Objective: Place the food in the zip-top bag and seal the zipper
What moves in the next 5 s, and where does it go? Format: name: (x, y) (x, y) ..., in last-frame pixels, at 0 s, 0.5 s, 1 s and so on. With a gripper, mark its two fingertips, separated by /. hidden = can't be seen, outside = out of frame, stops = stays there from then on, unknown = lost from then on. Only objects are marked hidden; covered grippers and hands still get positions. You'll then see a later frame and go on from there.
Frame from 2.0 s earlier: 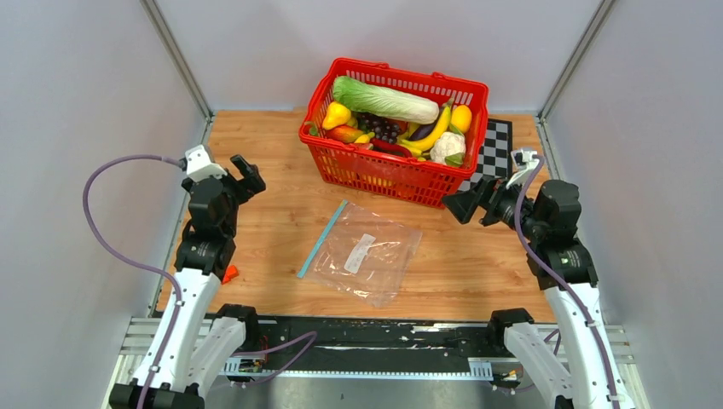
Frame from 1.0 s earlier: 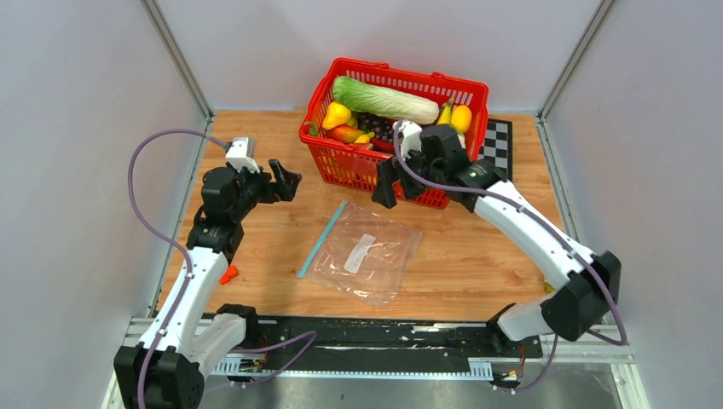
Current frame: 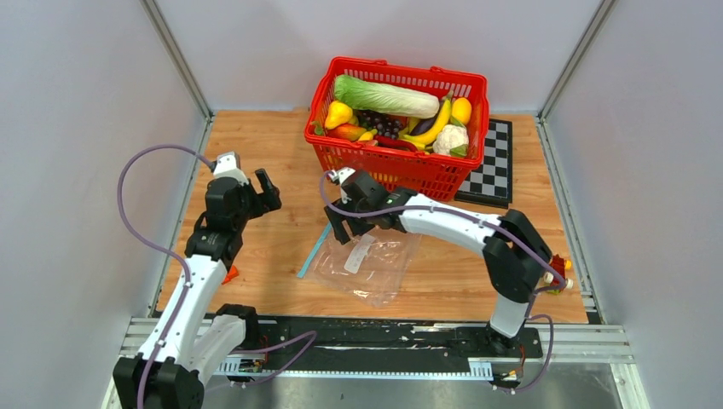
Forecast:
clear zip-top bag: (361, 253) (363, 255) (365, 256) (367, 258) (369, 257) (374, 255) (379, 253) (385, 244) (389, 241) stops
robot's left gripper: (245, 198)/(275, 189) (236, 204)/(266, 193) (250, 212)/(279, 204) (291, 237)/(314, 233) (308, 252)/(329, 253) (313, 252)/(334, 253) (320, 244)/(340, 248) (332, 251)/(349, 253) (349, 248)/(358, 248) (351, 243)/(358, 245) (352, 236)/(357, 241)
robot's right gripper: (336, 237)/(359, 224) (338, 254)/(357, 236) (350, 252)/(350, 251) (361, 248)/(381, 230) (402, 262)/(428, 259) (405, 259)/(405, 259) (408, 239)/(409, 239) (413, 230)/(414, 230) stops

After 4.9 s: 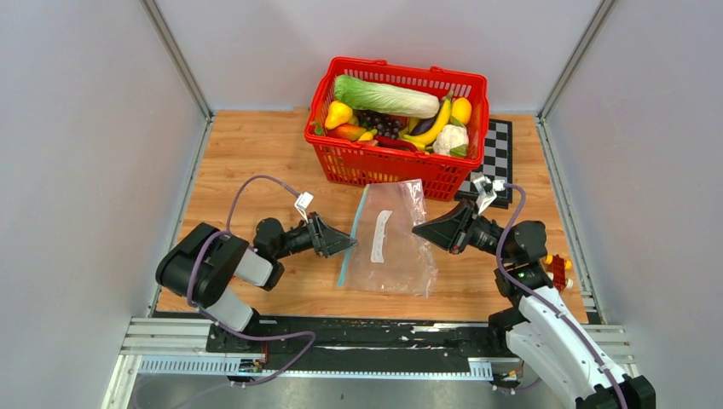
clear zip-top bag: (389, 238) (386, 239) (378, 224) (363, 226) (361, 230) (363, 232) (366, 234) (368, 235) stops
robot's left gripper: (352, 237)/(358, 241) (354, 238)/(354, 241) (344, 220)/(344, 220) (336, 224)/(336, 224) (343, 226)/(343, 226) (346, 226)/(346, 226) (344, 224)/(344, 224) (341, 220)/(357, 233) (335, 213)/(352, 225) (337, 213)/(354, 226) (335, 221)/(351, 235)
robot's right gripper: (412, 227)/(412, 227) (414, 225)/(414, 224) (414, 228)/(417, 226) (414, 211)/(430, 210) (360, 215)/(375, 212) (352, 200)/(360, 200) (352, 198)/(353, 198) (354, 202)/(355, 202) (356, 204)/(356, 204) stops

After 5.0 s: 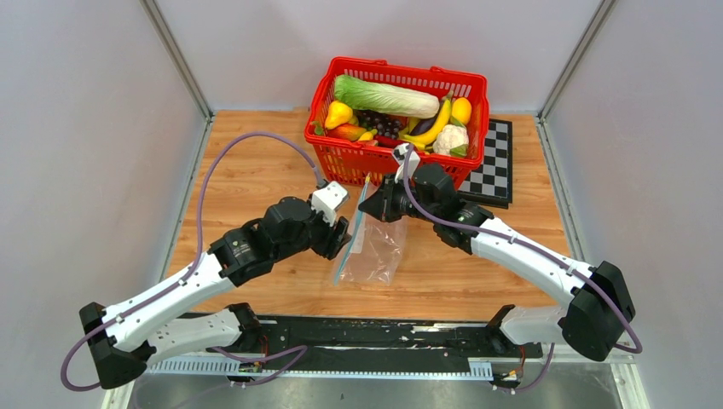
clear zip-top bag: (373, 236) (373, 236) (373, 236) (377, 235) (378, 234) (378, 231) (368, 216) (358, 204) (352, 209) (348, 210) (347, 214)
robot's left gripper: (335, 223)/(351, 237) (341, 236)/(353, 251) (338, 235)/(350, 249) (337, 236)/(347, 247) (338, 235)/(348, 245) (344, 240)/(344, 240) (340, 216)/(340, 216) (337, 217)/(337, 217) (337, 216)/(337, 216) (340, 218)/(340, 218) (331, 212)/(336, 215)
robot's right gripper: (359, 207)/(359, 207) (359, 206)/(360, 206) (359, 206)/(360, 206) (359, 206)/(360, 206) (359, 207)/(360, 207) (358, 207)/(360, 206) (347, 206)/(360, 202) (334, 207)/(348, 202) (340, 206)/(346, 205) (346, 205)/(353, 204) (353, 207)/(354, 206)

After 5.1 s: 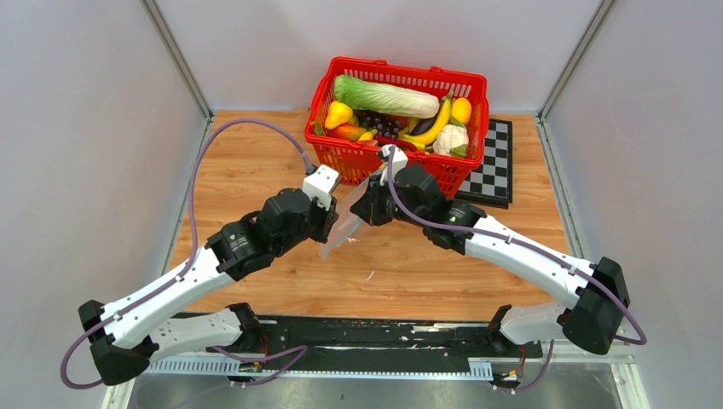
clear zip-top bag: (347, 215) (349, 220) (307, 210) (322, 228) (336, 221) (331, 221) (327, 220) stops
robot's left gripper: (332, 212)/(338, 215) (341, 213)/(341, 213) (288, 191)/(288, 191) (313, 223)/(313, 223) (325, 214)/(325, 214) (325, 216)/(325, 216) (327, 217)/(327, 217) (328, 219)/(328, 219) (328, 219)/(328, 219) stops
robot's right gripper: (351, 209)/(352, 209) (347, 218)/(348, 218) (304, 203)/(304, 203) (352, 235)/(352, 235) (366, 224)/(367, 223) (355, 216)/(374, 207) (430, 139)/(456, 140) (424, 127)/(447, 128) (400, 141)/(421, 139) (372, 134)/(394, 129) (363, 146)/(377, 148)

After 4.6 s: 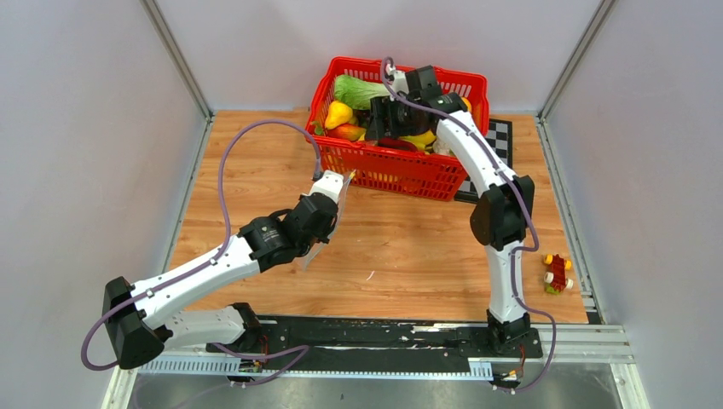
clear zip-top bag: (323, 220) (323, 220) (322, 220) (323, 221) (326, 221) (330, 222) (338, 226) (344, 229) (340, 227) (335, 225) (335, 218)
watermelon slice: (369, 143) (369, 136) (368, 129) (369, 140) (373, 178) (375, 211) (371, 224) (368, 217) (354, 206) (341, 213) (338, 219)
robot's left gripper: (322, 218)/(322, 218) (322, 219)/(322, 219) (322, 218)/(322, 218) (322, 218)/(322, 218) (328, 217)/(328, 217) (335, 217)/(335, 217) (337, 217)/(337, 217) (349, 225)/(349, 225) (353, 218)/(353, 218) (337, 213)/(337, 213) (339, 209)/(339, 209)
robot's right gripper: (368, 137)/(389, 134) (361, 148)/(373, 149) (366, 145)/(368, 146) (387, 125)/(390, 125) (393, 159)/(395, 159) (388, 217)/(390, 216) (390, 228)/(393, 227) (373, 220)/(377, 221) (357, 205)/(362, 205) (338, 214)/(359, 207) (351, 203)/(368, 200)

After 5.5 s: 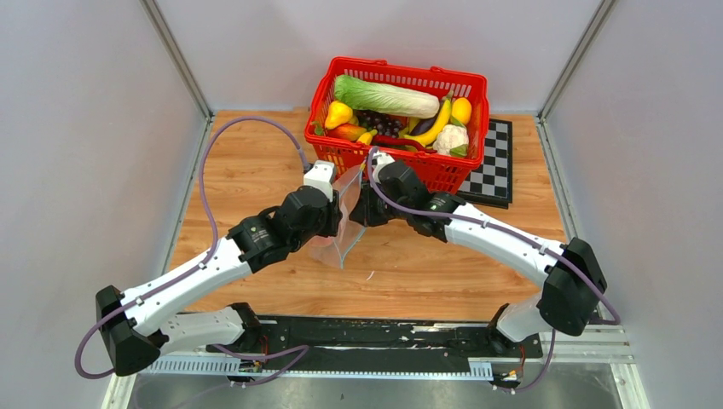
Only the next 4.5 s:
clear zip-top bag: (337, 221) (338, 220) (332, 214) (327, 212) (322, 212) (317, 211) (318, 211) (318, 212) (324, 214) (333, 218)
watermelon slice: (337, 221) (337, 221) (331, 216) (326, 215) (321, 215) (316, 216) (317, 216) (318, 214) (321, 215) (327, 217)
yellow pear-shaped fruit: (338, 114) (338, 114) (338, 114) (338, 114) (338, 114) (338, 114) (338, 114) (340, 114) (367, 112) (378, 146)
green napa cabbage: (386, 97) (386, 97) (386, 97) (386, 97) (386, 97) (386, 97) (386, 97) (386, 98) (385, 109) (387, 121)
robot's left gripper: (333, 212)/(341, 214) (333, 213)/(342, 216) (328, 210)/(328, 210) (291, 193)/(291, 193) (304, 204)/(304, 204) (312, 208)/(312, 208) (315, 210)/(315, 210) (313, 211)/(313, 211) (322, 212)/(322, 212) (338, 214)/(338, 214)
robot's right gripper: (350, 216)/(351, 216) (351, 215)/(352, 215) (345, 212)/(347, 211) (342, 178)/(352, 174) (357, 116)/(376, 116) (332, 118)/(355, 121) (333, 116)/(352, 120) (336, 118)/(351, 120) (374, 114)/(387, 115) (387, 149)/(398, 145)

